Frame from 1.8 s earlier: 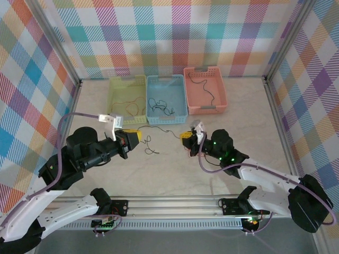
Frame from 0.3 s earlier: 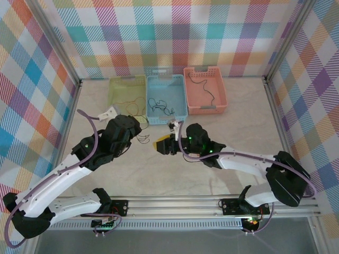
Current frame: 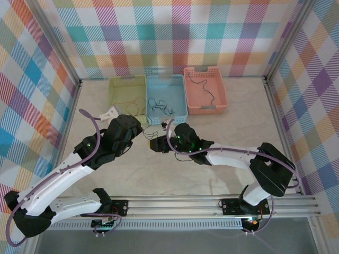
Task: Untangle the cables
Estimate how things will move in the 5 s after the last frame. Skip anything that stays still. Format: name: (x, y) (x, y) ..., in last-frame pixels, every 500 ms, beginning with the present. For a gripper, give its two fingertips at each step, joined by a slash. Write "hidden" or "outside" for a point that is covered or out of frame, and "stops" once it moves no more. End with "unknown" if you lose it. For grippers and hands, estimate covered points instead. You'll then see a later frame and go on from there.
black cable: (147, 130) (142, 129) (140, 129) (142, 126) (143, 123) (139, 126) (130, 131) (132, 128) (148, 114) (164, 99) (167, 103)
robot's left gripper: (136, 120)/(136, 120) (134, 120)/(134, 120) (132, 120)/(132, 120) (130, 121)/(131, 121) (121, 122)/(121, 122) (111, 122)/(111, 122) (115, 122)/(116, 122) (143, 102)/(143, 102) (158, 71)/(158, 71) (164, 74)/(164, 74) (162, 95)/(172, 93)
robot's right gripper: (149, 142)/(153, 141) (142, 136)/(147, 135) (143, 137)/(145, 136) (150, 136)/(150, 136) (163, 130)/(163, 130) (178, 130)/(179, 130) (181, 133)/(187, 128) (188, 136)/(200, 130) (197, 130)/(211, 128) stops

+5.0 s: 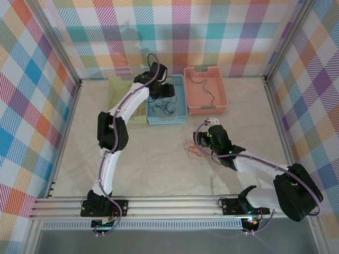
orange cable: (195, 150) (195, 150) (195, 150) (195, 150) (195, 150) (195, 150) (194, 149) (192, 148) (188, 145) (177, 139) (172, 136)
robot's left gripper: (161, 95)/(172, 93) (150, 97)/(163, 96) (141, 143)/(150, 142) (139, 147)/(148, 146) (137, 148)/(147, 148) (137, 149)/(146, 149) (136, 150)/(146, 150) (136, 150)/(145, 150) (139, 150)/(148, 150) (151, 141)/(159, 144) (158, 137)/(166, 141)
robot's right gripper: (197, 132)/(210, 130) (198, 132)/(212, 130) (196, 125)/(209, 122) (196, 143)/(208, 140) (195, 148)/(204, 145) (195, 143)/(195, 143) (186, 147)/(194, 145) (189, 146)/(190, 146) (179, 129)/(180, 129) (173, 121)/(173, 120) (171, 120)/(172, 120)

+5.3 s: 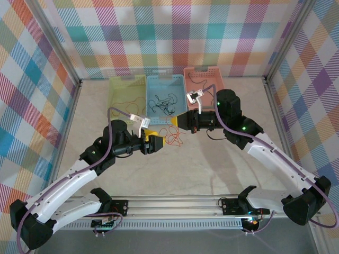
orange cable: (172, 137) (173, 137) (171, 136) (171, 133) (170, 137) (166, 146) (159, 153) (158, 150) (162, 141) (165, 140) (165, 142)
robot's left gripper: (158, 134)/(166, 139) (162, 131)/(167, 135) (165, 134)/(165, 134) (147, 137)/(147, 137) (141, 135)/(142, 135) (149, 134)/(149, 134) (152, 135)/(152, 135) (153, 136)/(153, 136) (154, 138)/(154, 138) (141, 142)/(141, 142) (133, 139)/(133, 139)
robot's right gripper: (172, 121)/(172, 120) (172, 122)/(172, 122) (171, 122)/(172, 122) (198, 116)/(198, 116) (201, 124)/(206, 122) (183, 139)/(190, 126) (166, 142)/(170, 128) (157, 138)/(161, 126) (150, 117)/(158, 110) (179, 105)/(186, 103) (195, 110)/(205, 110)

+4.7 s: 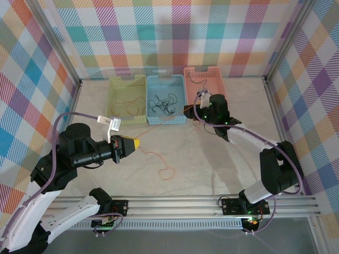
orange cable: (166, 145) (164, 140) (130, 131) (93, 140) (130, 140) (132, 121) (133, 109) (131, 107) stops
robot's left gripper: (139, 141)/(139, 141) (130, 136)/(130, 136) (106, 125)/(106, 125) (73, 120)/(74, 120) (100, 111)/(101, 111) (124, 84)/(124, 84) (103, 46)/(104, 46) (106, 36)/(107, 36) (120, 92)/(120, 92) (116, 113)/(127, 104) (96, 113)/(111, 102)
robot's right gripper: (185, 107)/(192, 105) (191, 117)/(201, 114) (199, 116)/(213, 114) (204, 118)/(219, 117) (204, 121)/(217, 120) (203, 121)/(216, 120) (202, 123)/(214, 122) (202, 124)/(213, 123) (201, 125)/(212, 124) (200, 124)/(212, 123) (203, 118)/(217, 115)

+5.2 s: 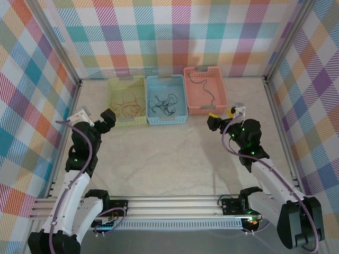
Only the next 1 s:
robot's left gripper: (92, 119)/(109, 110) (102, 131)/(119, 127) (110, 127)/(127, 126)
robot's right gripper: (210, 114)/(227, 111) (223, 125)/(241, 125) (224, 123)/(242, 123)

